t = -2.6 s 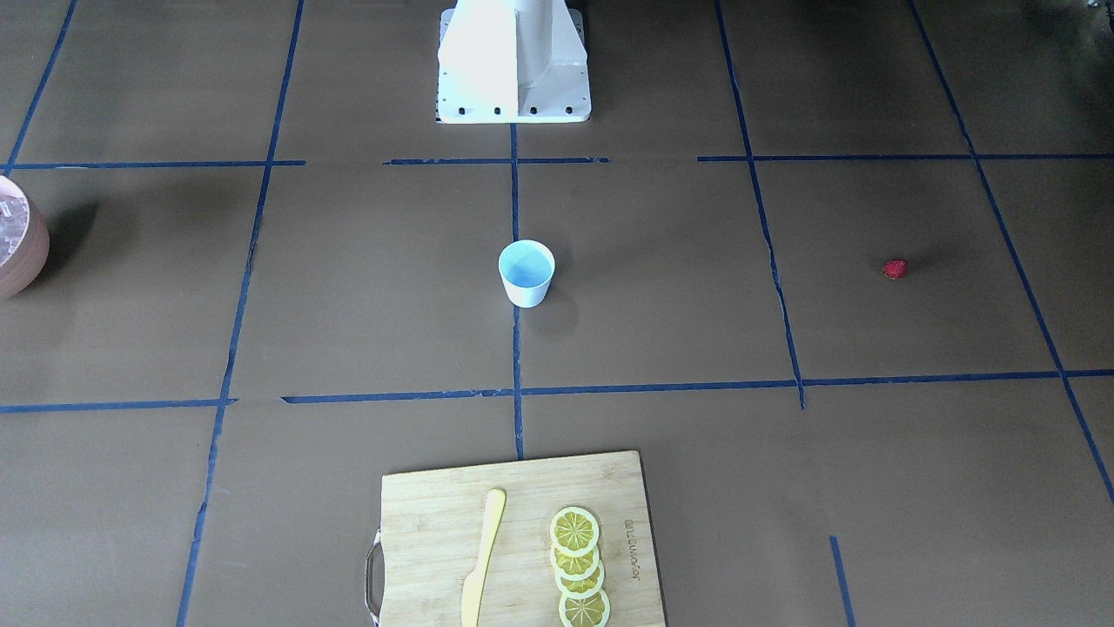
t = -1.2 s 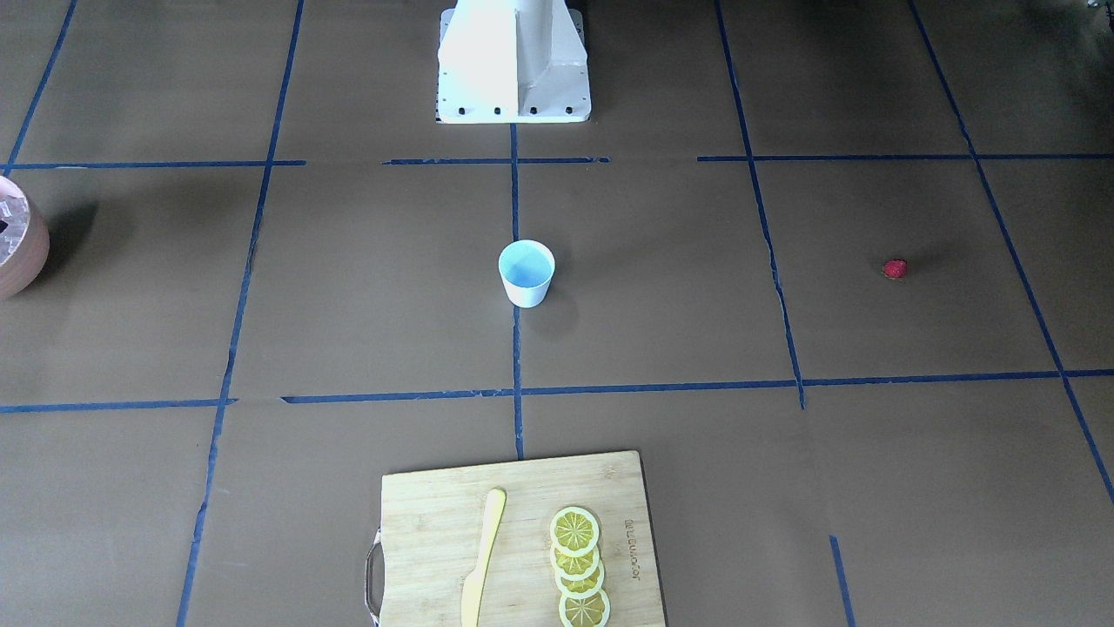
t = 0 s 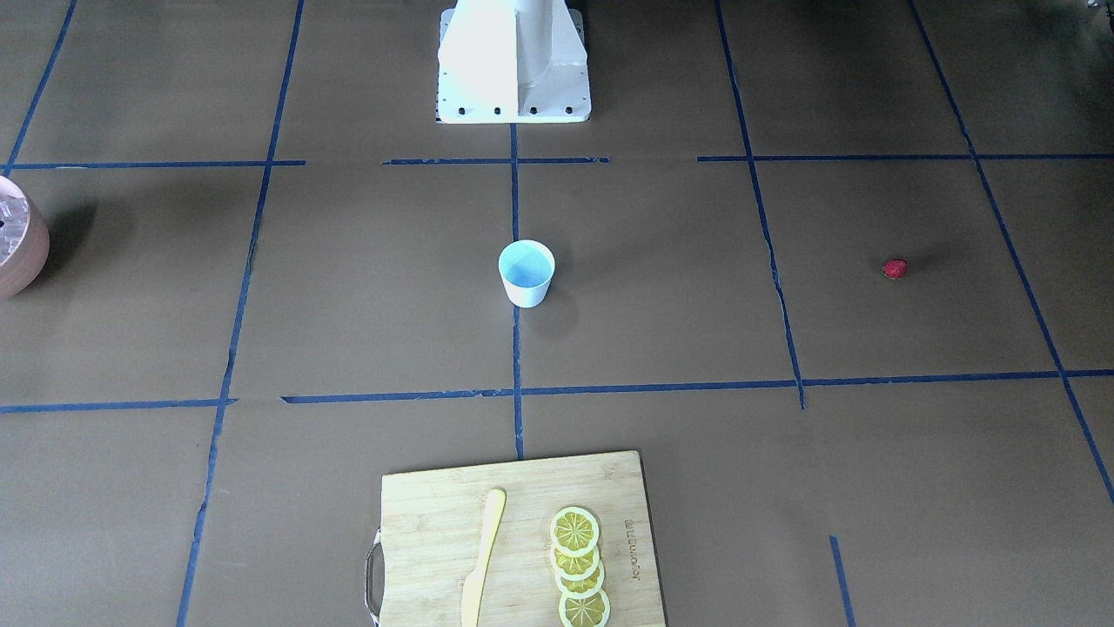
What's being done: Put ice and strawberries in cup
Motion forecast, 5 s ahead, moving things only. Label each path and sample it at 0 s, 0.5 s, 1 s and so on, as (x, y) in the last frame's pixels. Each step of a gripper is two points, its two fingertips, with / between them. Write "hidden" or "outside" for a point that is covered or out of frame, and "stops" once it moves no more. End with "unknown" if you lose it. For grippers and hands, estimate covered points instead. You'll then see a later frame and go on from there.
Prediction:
clear ice cube: hidden hidden hidden hidden (195, 251) (376, 235) hidden hidden hidden hidden hidden
left gripper: outside outside outside outside (190, 250)/(207, 251) (371, 234)/(387, 233) (457, 236)/(480, 237) (506, 244)/(540, 250) (371, 255)/(417, 261) (184, 266)/(242, 272) outside

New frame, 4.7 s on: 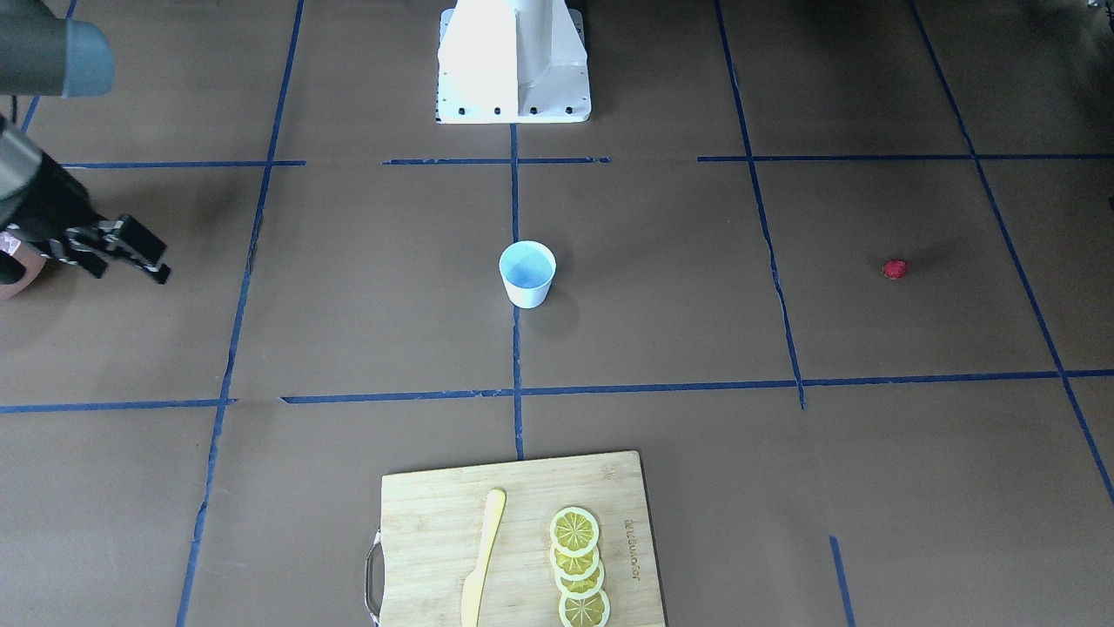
left gripper: (101, 272)/(164, 277) outside outside outside outside outside outside outside outside outside (385, 233)/(404, 235)

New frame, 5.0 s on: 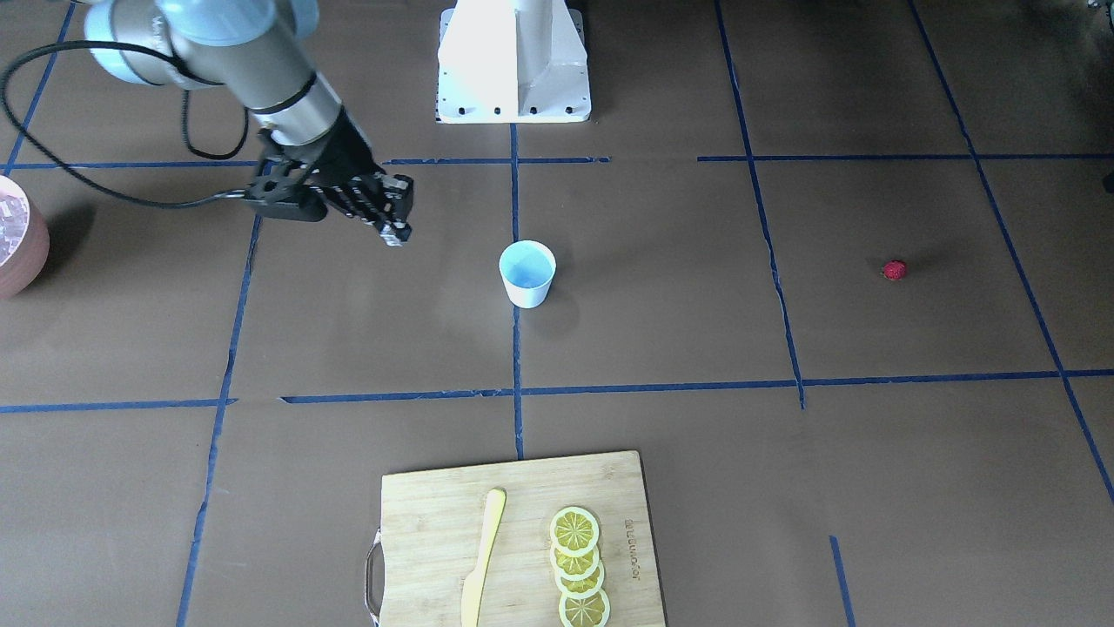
clear ice cube: (392, 235) (479, 240) (521, 263) (527, 280) stops
left gripper: (385, 233)/(404, 235) (471, 238)/(490, 241) (499, 240)/(535, 246) (428, 241)/(479, 247) (297, 241)/(346, 247) (165, 242)/(214, 247) outside outside outside outside outside

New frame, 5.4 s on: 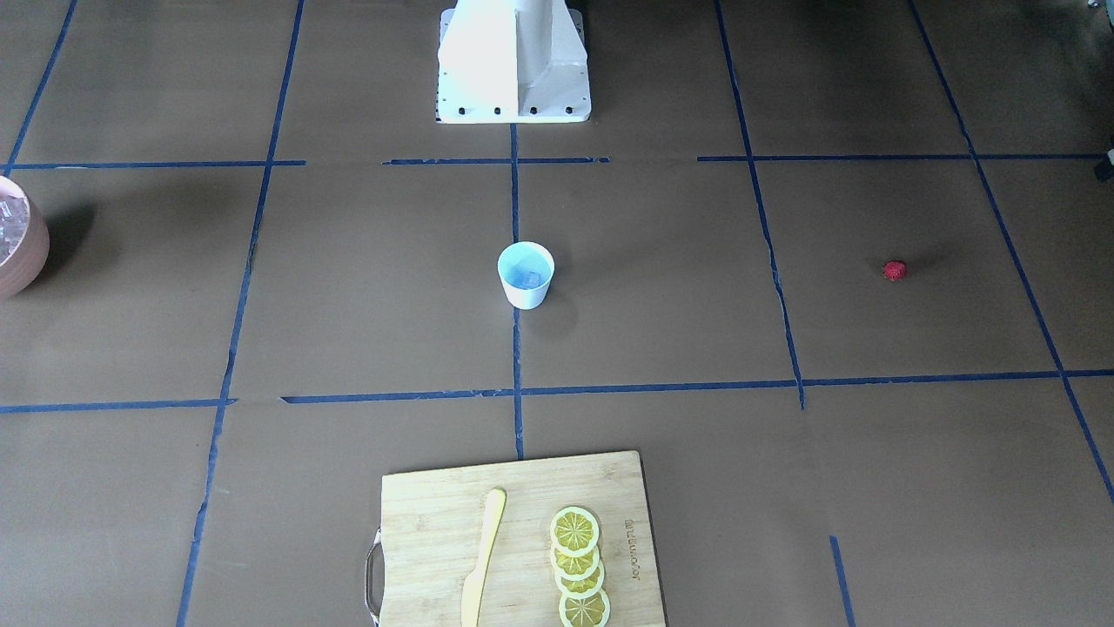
clear ice cube: hidden hidden hidden (169, 232) (290, 247) (417, 263) (524, 277) stops
left gripper: outside outside outside (164, 226)/(184, 228) (278, 232)/(304, 236) (400, 239)/(431, 244) (482, 242)/(518, 249) (364, 233)/(410, 239) (247, 224)/(302, 229) (130, 215)/(192, 219) (14, 206)/(66, 212)
right gripper: outside outside outside outside outside outside outside outside outside (897, 250)/(954, 252) (869, 272)/(923, 275)

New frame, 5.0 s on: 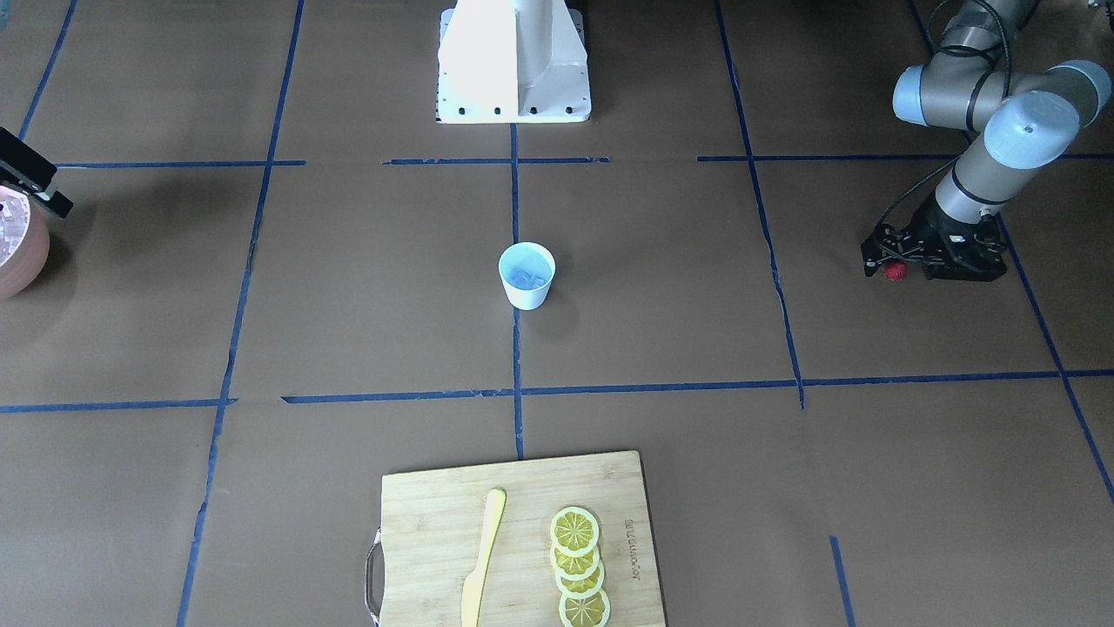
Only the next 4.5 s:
red strawberry: (893, 268) (894, 270) (858, 269) (747, 261) (637, 253) (554, 250) (545, 260) (535, 271) (527, 279) (527, 279)
left gripper: (14, 206)/(66, 212) (14, 207)/(67, 215) (13, 207)/(66, 216) (9, 207)/(62, 215) (6, 207)/(57, 215) (3, 209)/(50, 216) (2, 215)/(35, 222) (1, 222)/(20, 229) (0, 226)/(9, 233) outside
right gripper: (869, 272)/(923, 275) (877, 275)/(913, 277) (846, 274)/(870, 276) (734, 266)/(759, 269) (623, 258)/(648, 261) (551, 250)/(579, 253) (579, 240)/(620, 244) (608, 230)/(661, 234) (676, 227)/(741, 232) (881, 244)/(958, 256)

